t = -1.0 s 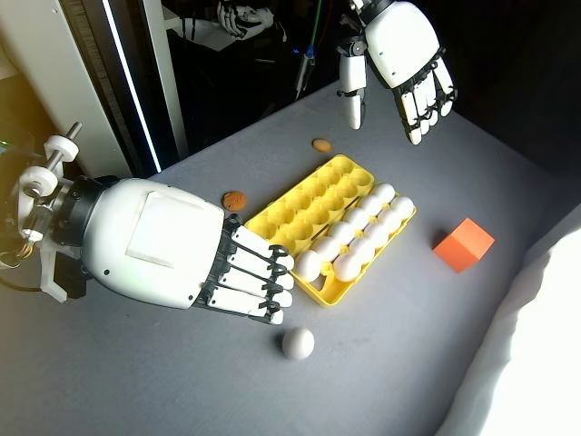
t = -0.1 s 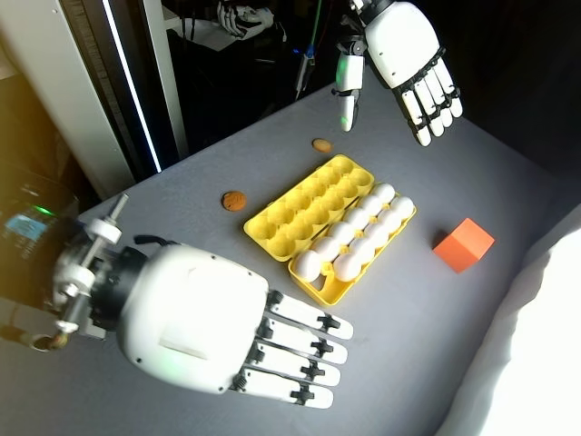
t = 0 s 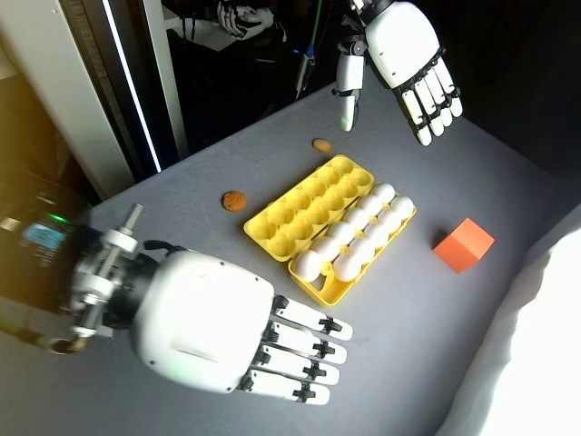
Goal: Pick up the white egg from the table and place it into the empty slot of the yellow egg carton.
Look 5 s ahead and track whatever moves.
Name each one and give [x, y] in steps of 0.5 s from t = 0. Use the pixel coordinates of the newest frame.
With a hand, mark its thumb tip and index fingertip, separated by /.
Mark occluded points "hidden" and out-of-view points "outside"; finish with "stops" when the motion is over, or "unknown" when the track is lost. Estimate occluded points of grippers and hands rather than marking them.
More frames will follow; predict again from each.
left robot hand: [256, 294]/[350, 333] [278, 309]/[361, 373] [281, 331]/[344, 384] [289, 329]/[341, 364] [289, 331]/[318, 354] [289, 331]/[314, 352] [301, 312]/[328, 333] [313, 281]/[344, 300] [316, 267]/[350, 284] [317, 263]/[353, 278] [320, 275]/[355, 289]

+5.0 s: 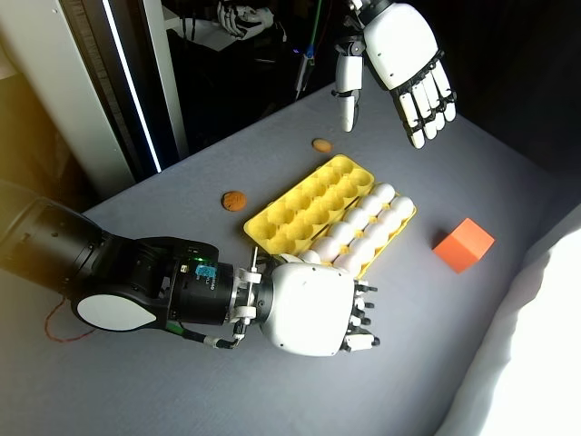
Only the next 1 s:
left robot hand: [320, 275]/[355, 289] [320, 261]/[367, 286] [320, 253]/[392, 291]

